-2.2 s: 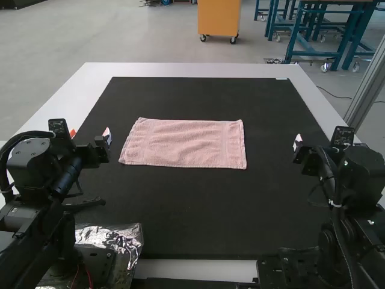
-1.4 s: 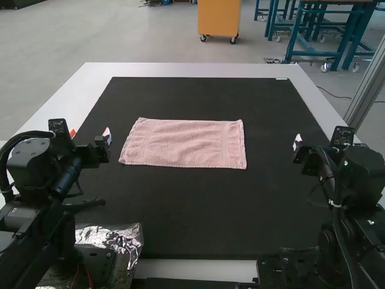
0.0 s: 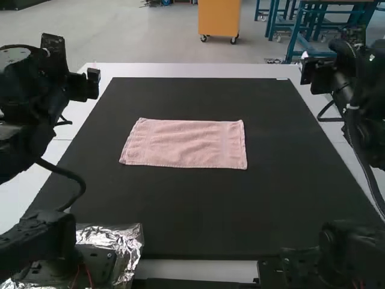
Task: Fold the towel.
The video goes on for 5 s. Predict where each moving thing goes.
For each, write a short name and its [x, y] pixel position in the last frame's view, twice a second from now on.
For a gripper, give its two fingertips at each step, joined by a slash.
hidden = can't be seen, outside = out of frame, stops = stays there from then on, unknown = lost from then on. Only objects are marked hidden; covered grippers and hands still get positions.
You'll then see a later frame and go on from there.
robot's left gripper: [54, 58]/[96, 64] [85, 99]/[116, 100] [93, 112]/[122, 112] [104, 119]/[130, 120] [117, 117]/[140, 118] [115, 123]/[138, 122] [118, 132]/[140, 131] [123, 131]/[139, 131] [135, 130]/[135, 130] [131, 125]/[131, 125] [128, 124]/[128, 124]
robot's right gripper: [304, 58]/[347, 45] [274, 113]/[302, 105] [259, 129]/[284, 121] [243, 130]/[265, 124] [238, 127]/[259, 122] [236, 131]/[255, 127] [234, 135]/[253, 130] [239, 135]/[245, 133] [240, 134]/[240, 134] [243, 124]/[243, 124] [249, 129]/[249, 129]

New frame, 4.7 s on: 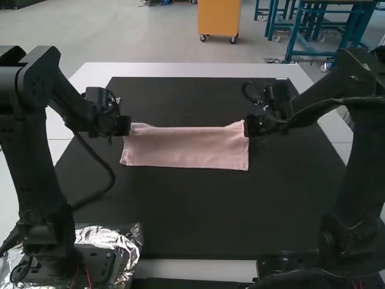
pink towel: [186, 146] [187, 151] [188, 155] [187, 156] [186, 156] [186, 156] [207, 153] [214, 149] [201, 149] [193, 150] [193, 150]
robot's left gripper: [130, 128]/[130, 128] [127, 128]/[127, 128] [125, 142]/[125, 142] [111, 148]/[135, 147] [110, 133]/[134, 130] [110, 129]/[133, 124] [110, 126]/[133, 122] [109, 119]/[133, 115] [109, 121]/[133, 116] stops
robot's right gripper: [246, 128]/[246, 128] [250, 134]/[250, 134] [251, 150]/[251, 150] [241, 161]/[261, 158] [240, 149]/[261, 146] [236, 159]/[256, 155] [256, 153]/[256, 153] [248, 130]/[248, 130] [204, 137]/[204, 137] [181, 146]/[181, 146] [163, 127]/[174, 122]

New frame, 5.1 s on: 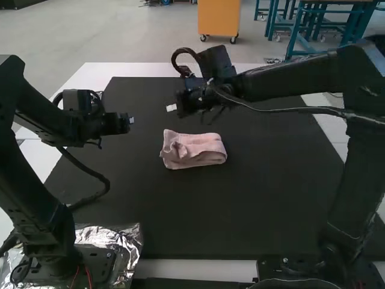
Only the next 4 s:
robot's left gripper: [109, 123]/[133, 119] [102, 117]/[127, 113] [97, 103]/[125, 100] [85, 83]/[116, 80] [59, 39]/[98, 36] [2, 5]/[54, 3] outside/[33, 21] [32, 77]/[75, 74] [64, 127]/[99, 122]
robot's right gripper: [169, 112]/[172, 110] [192, 137]/[192, 137] [189, 148]/[189, 148] [191, 149]/[191, 149] [220, 39]/[246, 35] [308, 12]/[352, 4] [378, 40]/outside [321, 88]/[367, 85] [304, 130]/[341, 129]

